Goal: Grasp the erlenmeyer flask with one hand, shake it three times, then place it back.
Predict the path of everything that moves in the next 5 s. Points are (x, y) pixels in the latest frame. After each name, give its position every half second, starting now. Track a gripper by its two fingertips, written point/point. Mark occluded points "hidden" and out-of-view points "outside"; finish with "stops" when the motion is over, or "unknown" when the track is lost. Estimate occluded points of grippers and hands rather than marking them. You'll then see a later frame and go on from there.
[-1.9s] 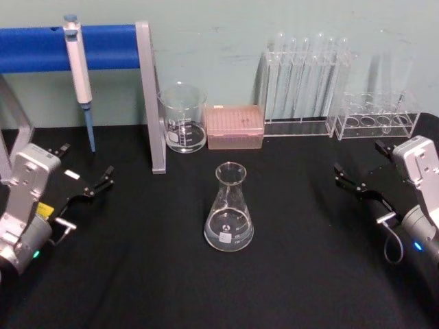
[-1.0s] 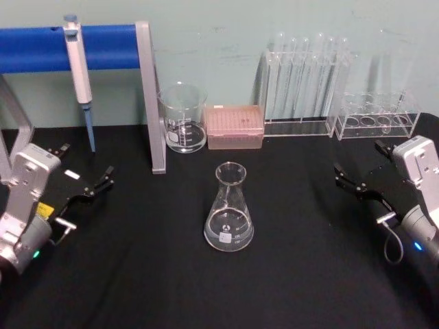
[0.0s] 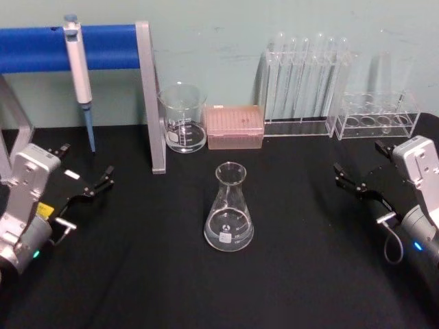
robot's right gripper: (341, 167)/(380, 145) (342, 169)/(381, 147) (346, 178)/(385, 156) (332, 197)/(368, 174) (290, 209)/(319, 181) (257, 217)/(282, 186) (239, 217)/(262, 184) (231, 211)/(253, 179) (222, 205)/(243, 172) (217, 202)/(238, 169) (215, 201)/(236, 169)

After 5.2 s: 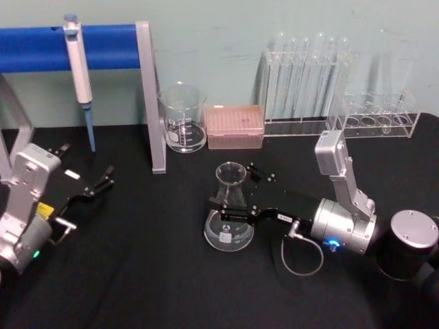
glass erlenmeyer flask: (229, 211) (229, 211) (229, 211) (229, 211) (229, 212) (228, 212) (228, 212) (228, 208) (228, 186) (228, 168) (229, 162)
robot's right gripper: (214, 201)/(235, 169) (212, 201)/(233, 168) (212, 201)/(233, 168) (212, 200)/(233, 169) (216, 193)/(228, 175) (218, 191)/(227, 176) (218, 191)/(227, 176) (218, 187)/(228, 173) (218, 164)/(229, 150) (220, 141)/(233, 127) (226, 129)/(240, 116)

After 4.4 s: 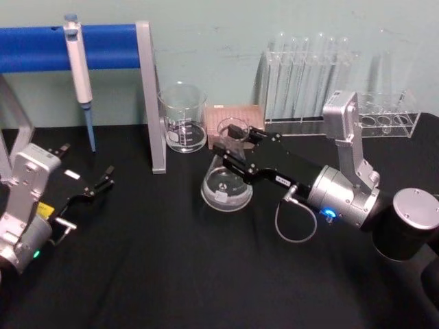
glass erlenmeyer flask: (228, 169) (229, 163) (229, 158) (204, 172) (181, 185) (194, 177) (253, 158) (315, 150) (284, 160) (229, 173) (185, 184)
robot's right gripper: (219, 144)/(232, 131) (226, 129)/(240, 117) (223, 130)/(237, 117) (191, 147)/(204, 133) (164, 164)/(175, 147) (178, 153)/(191, 138) (253, 129)/(269, 118) (320, 120)/(339, 112) (298, 121)/(316, 112) (213, 141)/(228, 128) (167, 161)/(180, 145)

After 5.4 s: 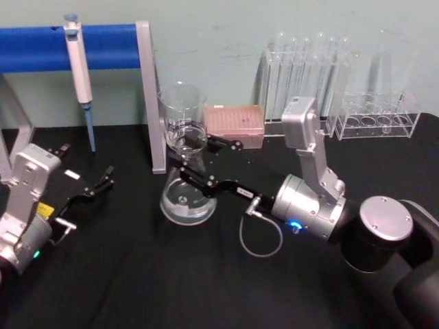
glass erlenmeyer flask: (189, 180) (263, 157) (304, 156) (327, 157) (276, 164) (225, 172) (212, 174) (210, 183) (213, 195) (214, 204) (214, 210)
robot's right gripper: (176, 156)/(189, 140) (257, 130)/(273, 118) (324, 127)/(344, 119) (328, 127)/(347, 119) (258, 134)/(274, 123) (208, 147)/(223, 133) (201, 148)/(215, 135) (198, 157)/(211, 143) (200, 171)/(213, 157) (201, 181)/(213, 167) (201, 186)/(213, 172)

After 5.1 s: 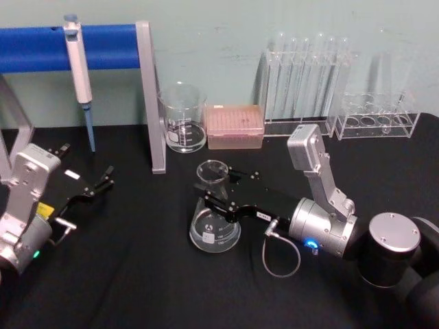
robot's right gripper: (201, 187)/(213, 173) (201, 191)/(213, 178) (202, 193)/(214, 180) (202, 194)/(214, 180) (202, 194)/(213, 180) (198, 199)/(216, 178) (195, 203)/(221, 173) (195, 202)/(221, 173) (202, 213)/(227, 183) (238, 213)/(266, 183) (284, 177)/(320, 154)

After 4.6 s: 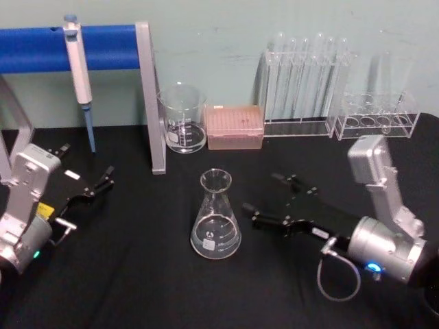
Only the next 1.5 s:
robot's right gripper: (249, 208)/(277, 179) (288, 174)/(325, 152) (294, 173)/(331, 157) (291, 175)/(327, 160)

